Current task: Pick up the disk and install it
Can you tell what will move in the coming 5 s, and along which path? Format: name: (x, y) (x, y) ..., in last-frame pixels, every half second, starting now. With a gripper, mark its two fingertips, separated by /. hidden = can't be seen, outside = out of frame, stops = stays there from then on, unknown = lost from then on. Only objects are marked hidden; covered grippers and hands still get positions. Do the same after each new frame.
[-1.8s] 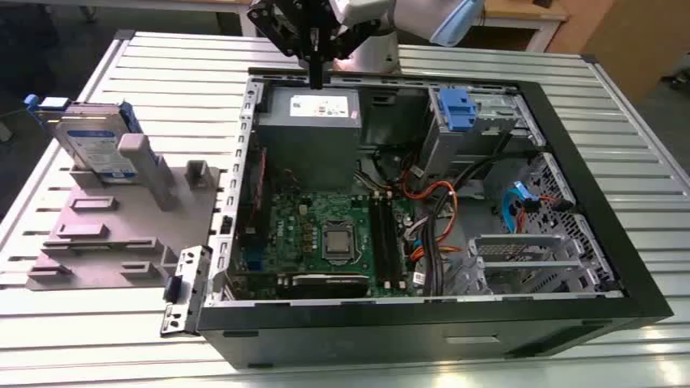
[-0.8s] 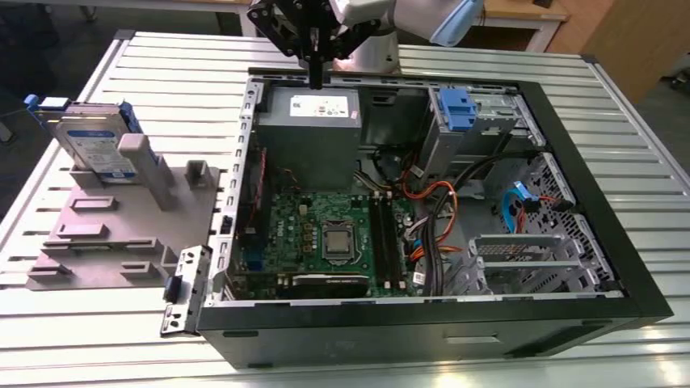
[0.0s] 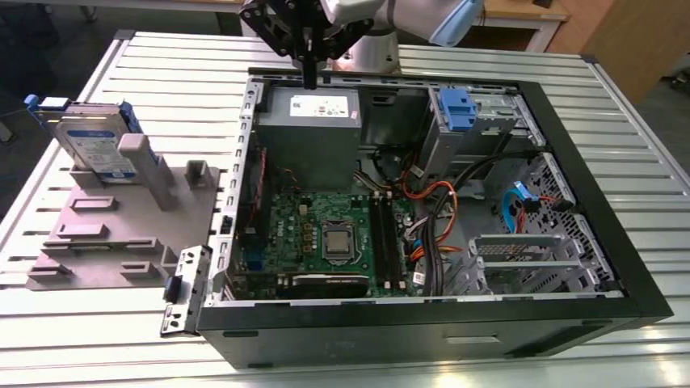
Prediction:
gripper: (318, 88)/(318, 88) (313, 88)/(312, 88) (307, 88)/(307, 88) (303, 88)/(302, 88) (302, 88)/(302, 88) (301, 88)/(300, 88) (298, 88)/(298, 88) (297, 88)/(297, 88) stops

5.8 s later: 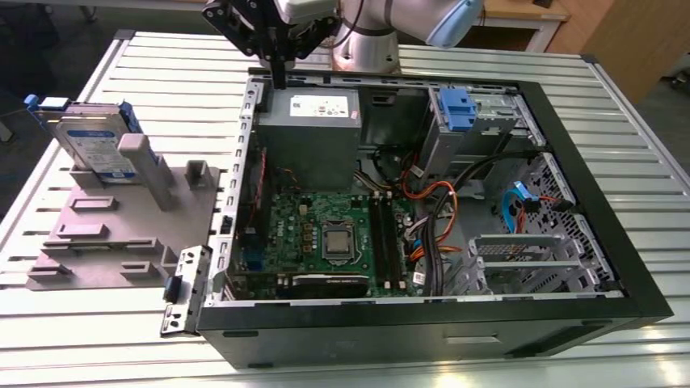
gripper: (289, 88)/(289, 88) (285, 88)/(284, 88) (279, 89)/(279, 89) (274, 89)/(274, 89) (270, 89)/(269, 89) (266, 89)/(265, 89) (262, 90)/(262, 90) (258, 90)/(257, 90) (253, 90)/(253, 90) (248, 90)/(248, 90) (242, 90)/(242, 90)

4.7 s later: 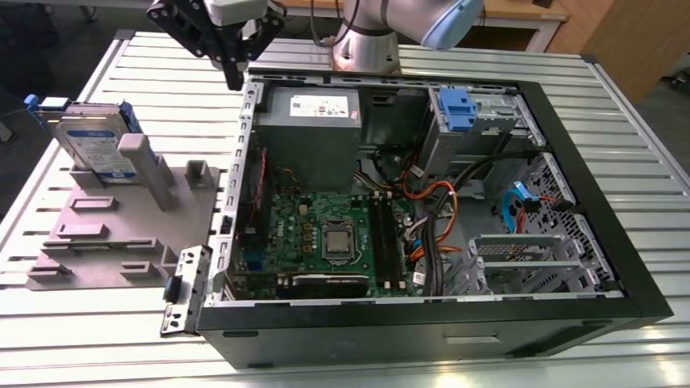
gripper: (246, 90)/(245, 90) (239, 90)/(239, 90) (233, 90)/(233, 90) (227, 91)/(227, 91) (222, 91)/(222, 91) (217, 91)/(217, 91) (212, 91)/(212, 91) (209, 91)/(208, 91) (205, 91)/(205, 91) (202, 91)/(201, 91) (198, 91)/(197, 91)

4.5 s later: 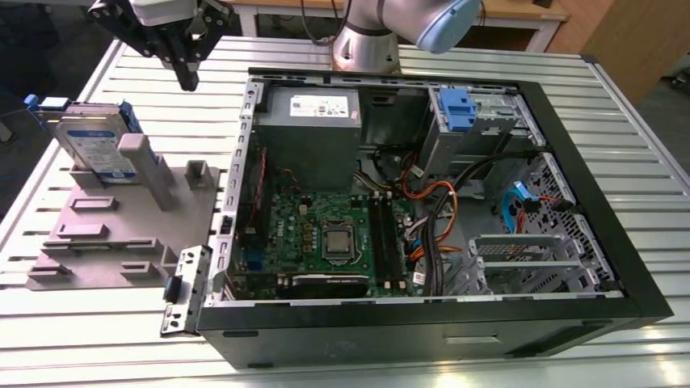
gripper: (202, 91)/(201, 91) (198, 91)/(197, 91) (193, 91)/(192, 91) (187, 91)/(187, 91) (181, 91)/(180, 91) (174, 92)/(173, 92) (167, 92)/(166, 92) (160, 92)/(160, 92) (153, 93)/(153, 93) (146, 93)/(145, 93) (140, 93)/(139, 93)

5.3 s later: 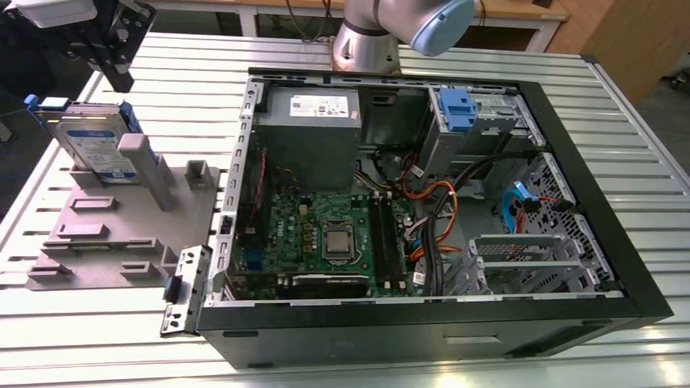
gripper: (136, 93)/(135, 93) (130, 94)/(130, 94) (125, 94)/(125, 94) (122, 94)/(121, 94) (119, 94)/(118, 94) (116, 95)/(116, 95) (114, 95)/(113, 95) (109, 96)/(108, 96) (101, 97)/(101, 97) (96, 99)/(96, 99) (90, 100)/(89, 100)

